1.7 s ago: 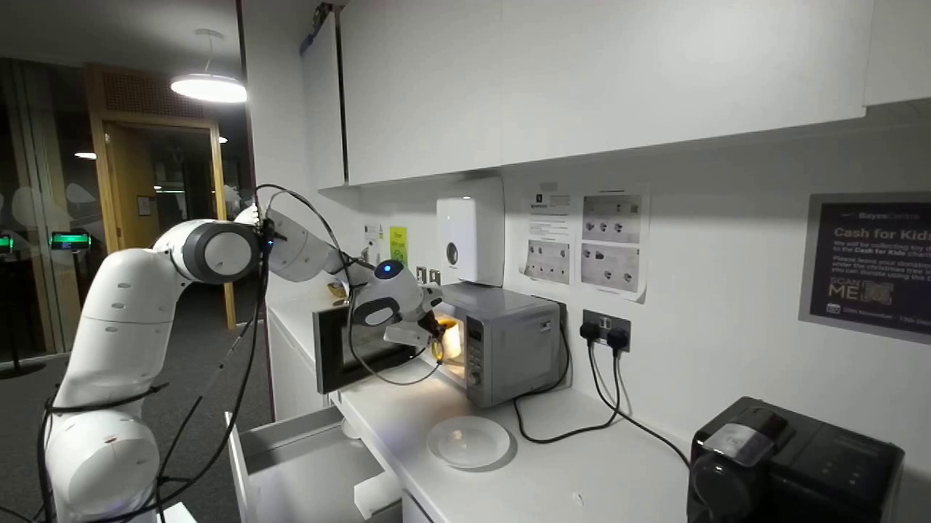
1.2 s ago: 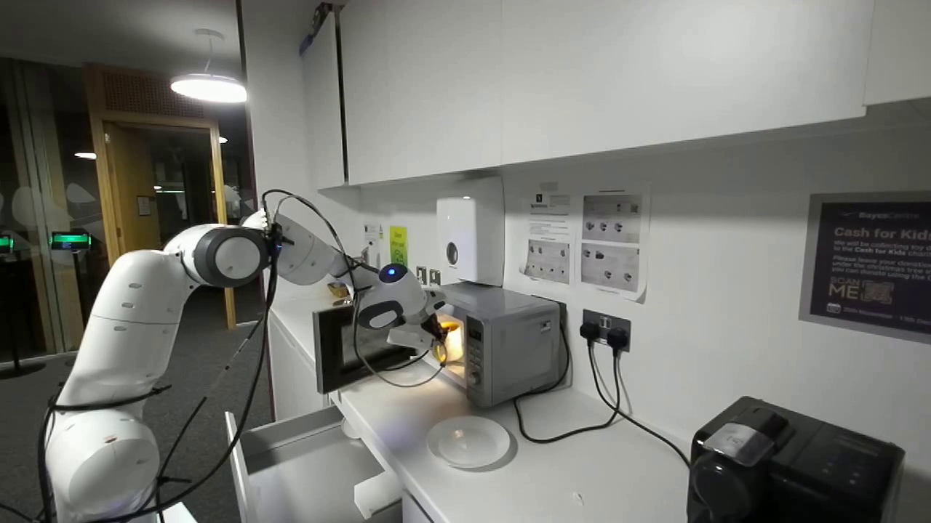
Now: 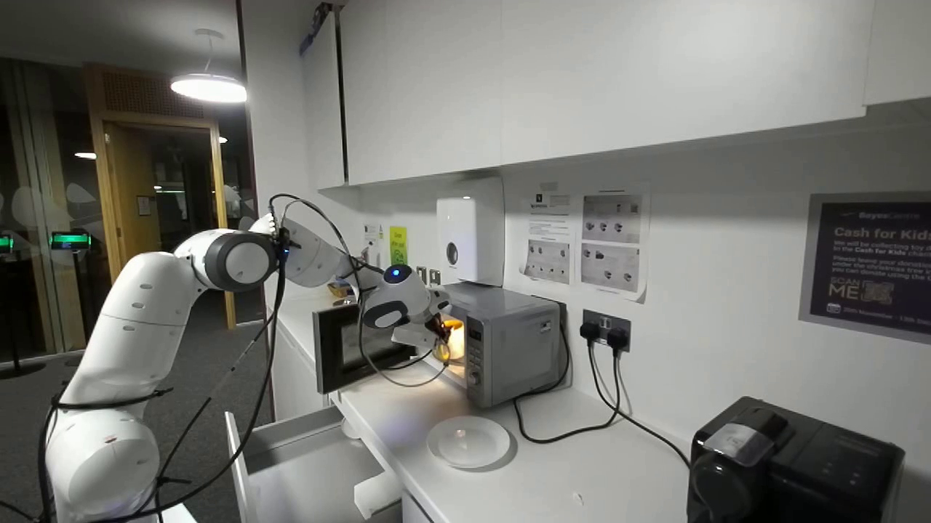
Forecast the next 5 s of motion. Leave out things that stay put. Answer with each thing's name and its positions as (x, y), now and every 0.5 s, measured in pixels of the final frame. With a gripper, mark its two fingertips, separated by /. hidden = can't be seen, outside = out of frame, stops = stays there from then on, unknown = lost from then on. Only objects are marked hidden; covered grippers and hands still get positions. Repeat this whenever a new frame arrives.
gripper: (446, 342)/(442, 342) (446, 343)/(442, 343) (446, 346)/(442, 345) (449, 344)/(440, 342) (456, 339)/(434, 335) (457, 337)/(435, 333) (449, 339)/(427, 335) (434, 346)/(421, 343) (428, 348)/(428, 348) (435, 356)/(435, 356) (439, 355)/(438, 355)

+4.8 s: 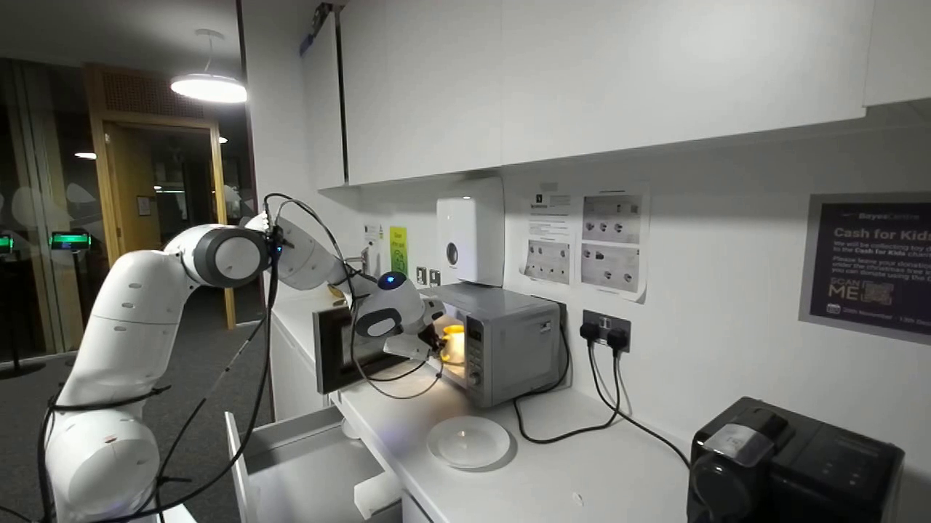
gripper: (438, 356)/(437, 356) (439, 353)/(439, 353) (439, 351)/(439, 351) (446, 347)/(445, 347) (451, 345)/(451, 345) (451, 344)/(451, 344) (451, 341)/(451, 341) (452, 339)/(452, 339) (452, 341)/(452, 341) (449, 343)/(449, 343) (442, 346)/(442, 346)

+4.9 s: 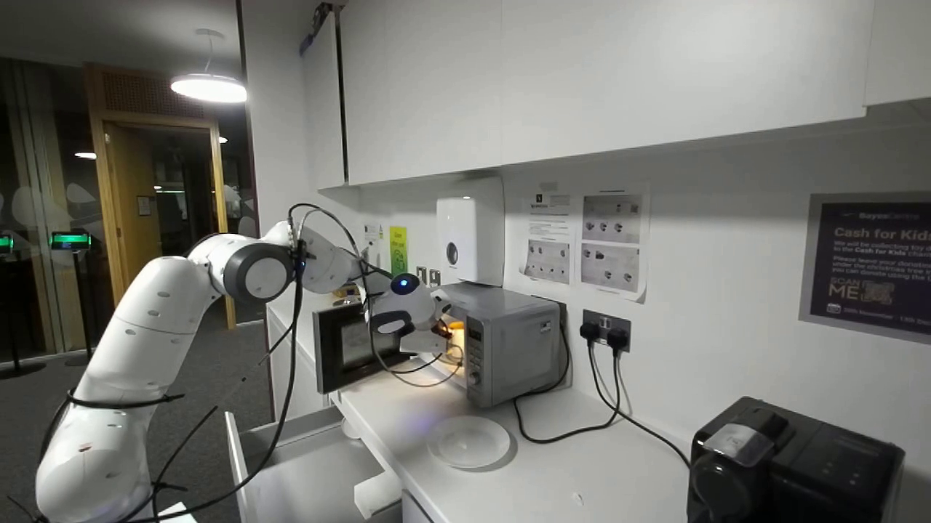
gripper: (443, 345)/(443, 345) (440, 347)/(439, 347) (429, 345)/(429, 345) (412, 331)/(412, 331) (401, 309)/(400, 309) (383, 294)/(383, 294) (355, 290)/(355, 290) (338, 297)/(338, 297) (334, 304)/(334, 304) (337, 312)/(337, 312) (348, 312)/(347, 312)

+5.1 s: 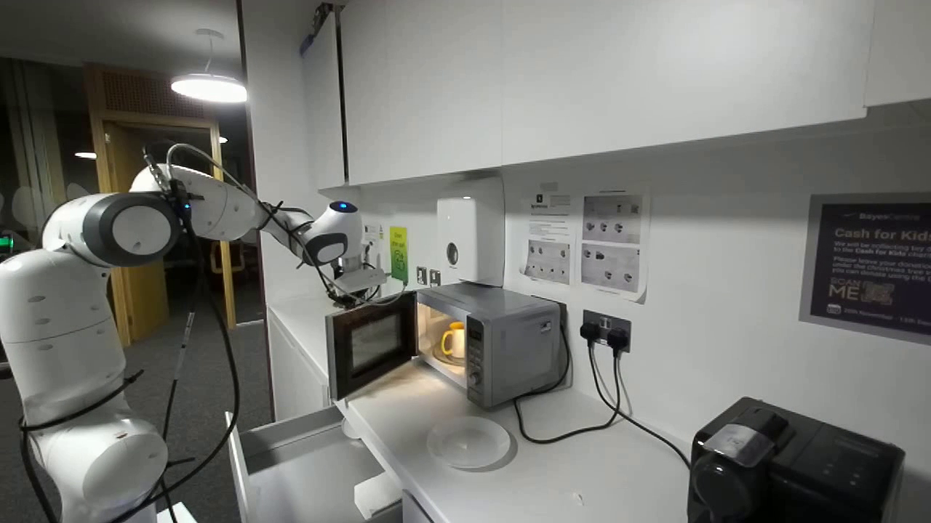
microwave door with dark window: (374, 343) (387, 346) (409, 348) (425, 347) (435, 345) stops
gripper: (352, 311)/(351, 311) (371, 316)/(371, 317) (396, 317)/(396, 317) (418, 318)/(418, 319) (436, 317)/(436, 317) (441, 317)/(441, 317) stops

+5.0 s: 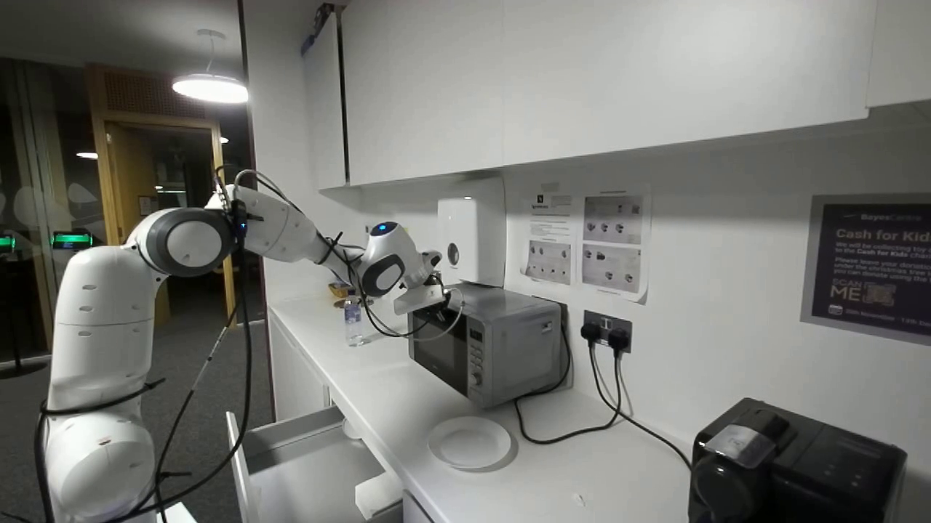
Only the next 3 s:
gripper: (445, 318)/(444, 318) (444, 319)/(444, 319) (444, 322)/(444, 322) (426, 322)/(426, 322) (403, 313)/(403, 313) (396, 305)/(380, 306) (398, 303)/(367, 305)

